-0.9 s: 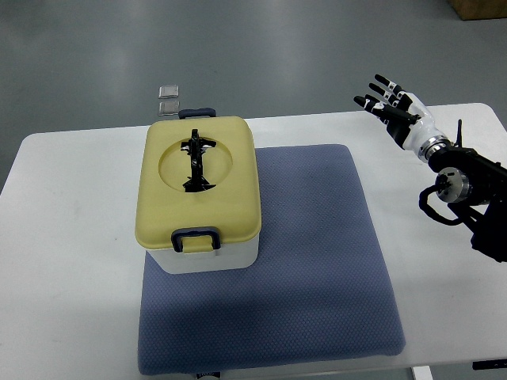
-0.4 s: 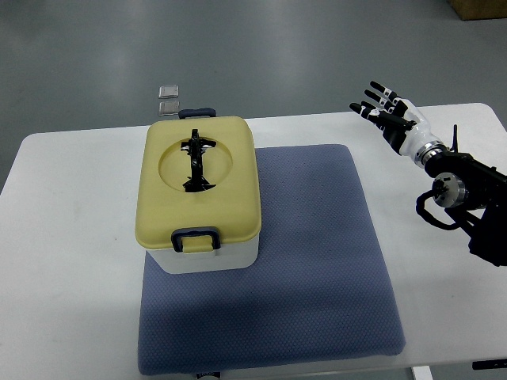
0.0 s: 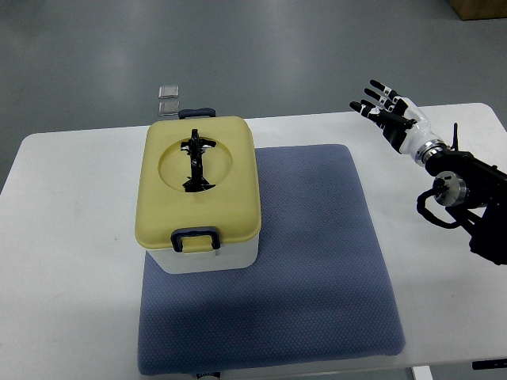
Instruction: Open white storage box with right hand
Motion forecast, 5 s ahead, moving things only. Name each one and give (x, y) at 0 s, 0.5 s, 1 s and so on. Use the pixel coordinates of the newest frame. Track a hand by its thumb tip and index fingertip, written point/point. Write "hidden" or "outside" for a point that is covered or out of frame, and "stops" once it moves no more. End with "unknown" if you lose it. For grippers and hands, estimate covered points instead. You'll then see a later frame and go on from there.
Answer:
five-fingered robot hand: (351, 104)/(365, 91) (353, 98)/(366, 84) (330, 85)/(342, 70) (265, 52)/(270, 14) (231, 110)/(192, 77) (203, 157)/(127, 133) (210, 157)/(134, 147) (221, 163)/(151, 161) (216, 165)/(165, 165) (212, 166)/(178, 169) (208, 167)/(189, 172)

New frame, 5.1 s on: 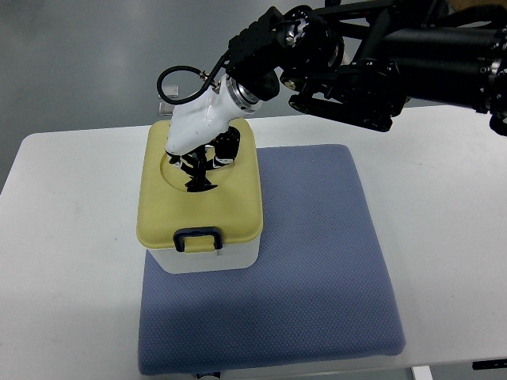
yellow box lid: (200, 180) (194, 176) (173, 169) (152, 143) (182, 96) (265, 84) (326, 107) (341, 136) (350, 159) (347, 178) (347, 179)
five-fingered robot hand: (208, 167)/(190, 172) (200, 157)/(184, 163) (182, 137)/(161, 141) (168, 101)/(148, 103) (202, 57)/(184, 55) (287, 53)/(271, 50) (347, 81)/(334, 76) (362, 113)/(351, 107) (367, 142)/(357, 138) (356, 165)/(346, 154) (360, 144)/(338, 113)

